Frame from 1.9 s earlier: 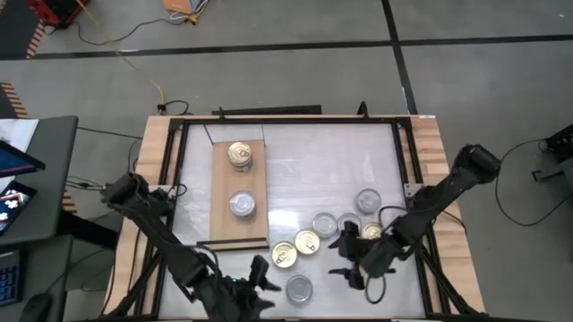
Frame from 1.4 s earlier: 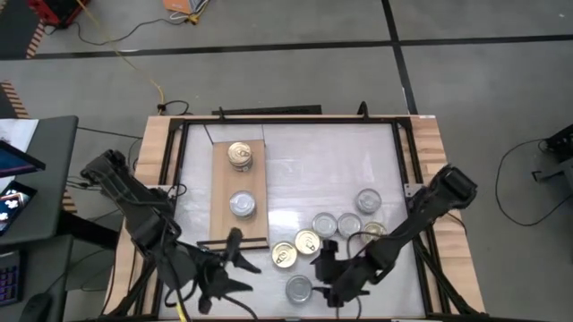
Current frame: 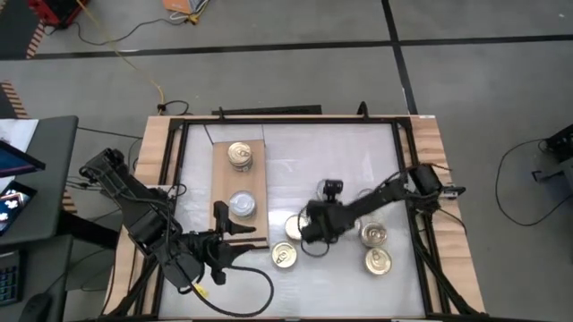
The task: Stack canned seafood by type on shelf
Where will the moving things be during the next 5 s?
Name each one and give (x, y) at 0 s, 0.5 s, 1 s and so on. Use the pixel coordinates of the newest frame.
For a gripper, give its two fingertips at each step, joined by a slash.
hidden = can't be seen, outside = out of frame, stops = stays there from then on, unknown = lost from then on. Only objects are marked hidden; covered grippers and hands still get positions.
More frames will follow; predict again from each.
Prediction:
silver can: hidden hidden (324, 199) (325, 202) (326, 206) (326, 216) (326, 220) stops
silver can: (328, 191) (329, 185) (330, 180) stops
robot's right gripper: (327, 202)/(329, 186) (325, 196)/(329, 179) (323, 212)/(323, 198) (325, 213)/(325, 210) (328, 222)/(328, 220) (329, 232)/(330, 230) (328, 233)/(329, 230) (331, 216)/(333, 208) (336, 210)/(338, 205) stops

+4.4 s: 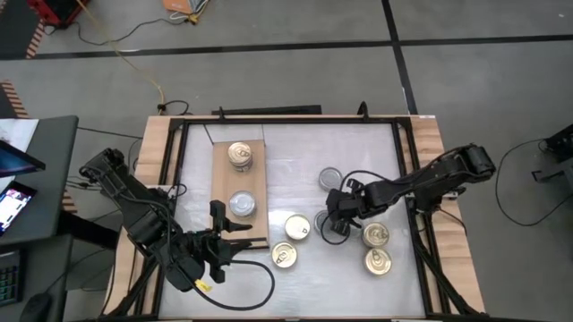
silver can: (327, 222) (327, 222) (327, 220) (333, 209) (339, 197) (338, 197) (339, 196) (330, 217) (320, 239) (315, 247) (316, 237)
robot's right gripper: (334, 210)/(336, 205) (336, 212)/(338, 207) (334, 219)/(335, 214) (344, 207)/(346, 204) (351, 204)/(352, 201) (337, 215)/(339, 201) (335, 208)/(336, 205) (331, 214)/(332, 211) (324, 245)/(324, 233) (317, 245)/(318, 234) (318, 232)/(319, 227)

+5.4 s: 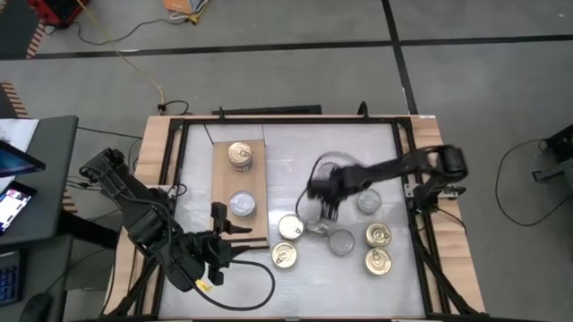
silver can: (317, 228) (316, 228) (317, 228) (314, 226) (300, 216) (286, 208) (277, 204) (268, 201) (256, 198) (240, 196) (241, 198)
robot's left gripper: (251, 232)/(250, 245) (251, 232)/(250, 245) (251, 233)/(250, 246) (250, 233)/(249, 246) (251, 225)/(252, 239) (260, 206)/(261, 226) (263, 194)/(264, 214) (263, 197)/(264, 206) (248, 197)/(248, 206) (236, 191)/(235, 198) (237, 199)/(236, 205)
robot's right gripper: (328, 199)/(328, 196) (333, 221)/(333, 213) (321, 235)/(324, 217) (318, 234)/(321, 219) (315, 219)/(316, 210) (289, 208)/(292, 200) (276, 207)/(279, 197) (274, 207)/(278, 195) (281, 222)/(289, 201) (286, 224)/(296, 204) (285, 220)/(295, 200)

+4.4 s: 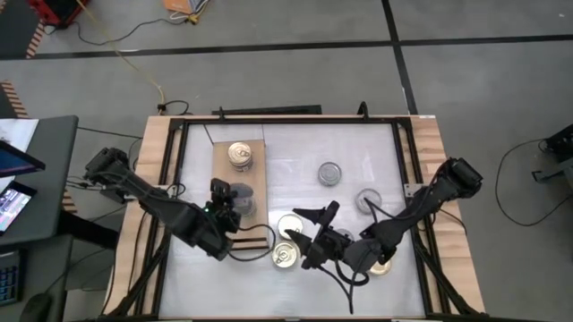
robot's left gripper: (236, 193)/(235, 200) (238, 199)/(237, 206) (239, 199)/(237, 205) (238, 201)/(235, 211) (235, 201)/(231, 213) (232, 200)/(229, 212) (227, 192)/(225, 204) (235, 188)/(242, 201) (274, 253)/(268, 265) (275, 282)/(263, 292) (259, 246)/(251, 261)
robot's right gripper: (286, 226)/(295, 206) (285, 220)/(295, 200) (285, 220)/(295, 200) (285, 220)/(295, 200) (285, 219)/(295, 199) (285, 219)/(295, 199) (285, 219)/(295, 199) (290, 214)/(302, 195) (296, 200)/(308, 181) (304, 218)/(315, 199) (307, 199)/(317, 183)

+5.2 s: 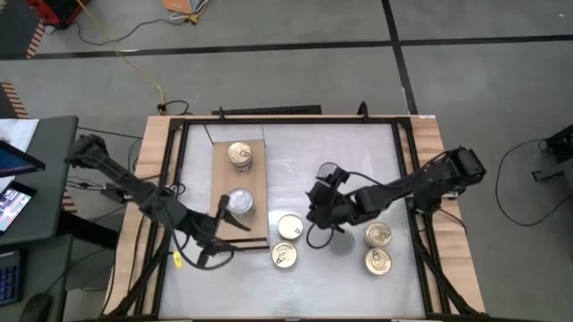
silver can: (329, 174) (330, 172) (330, 170) (326, 173) (314, 185) (310, 193) (309, 192) (307, 188) (307, 186) (293, 199) (259, 205)
robot's left gripper: (250, 232)/(244, 249) (249, 208)/(248, 225) (244, 210)/(243, 228) (240, 205)/(240, 223) stops
robot's right gripper: (307, 192)/(317, 177) (324, 182)/(332, 169) (326, 183)/(330, 174) (326, 178)/(326, 178) (320, 188)/(321, 187) (317, 190)/(322, 182) (301, 188)/(314, 175) (303, 190)/(314, 178) (306, 187)/(310, 180) (297, 201)/(299, 193) (263, 207)/(262, 202)

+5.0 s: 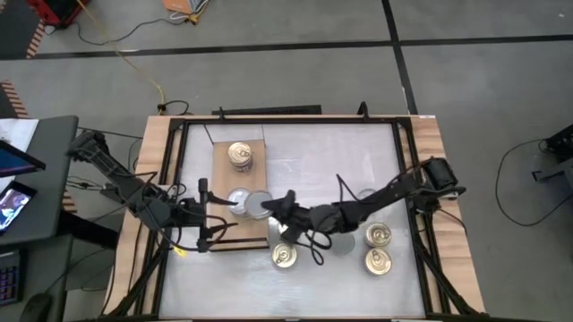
silver can: (259, 205) (244, 206) (244, 206) (244, 205) (244, 203) (244, 200) (244, 201) (234, 201) (235, 199) stops
robot's right gripper: (263, 207)/(262, 202) (248, 208)/(246, 202) (247, 207)/(245, 199) (247, 210)/(244, 201) (247, 207)/(244, 198) (246, 203)/(244, 192) (246, 210)/(243, 200) (236, 214)/(232, 205) (240, 209)/(236, 200) (247, 212)/(241, 198) (278, 205)/(276, 186)

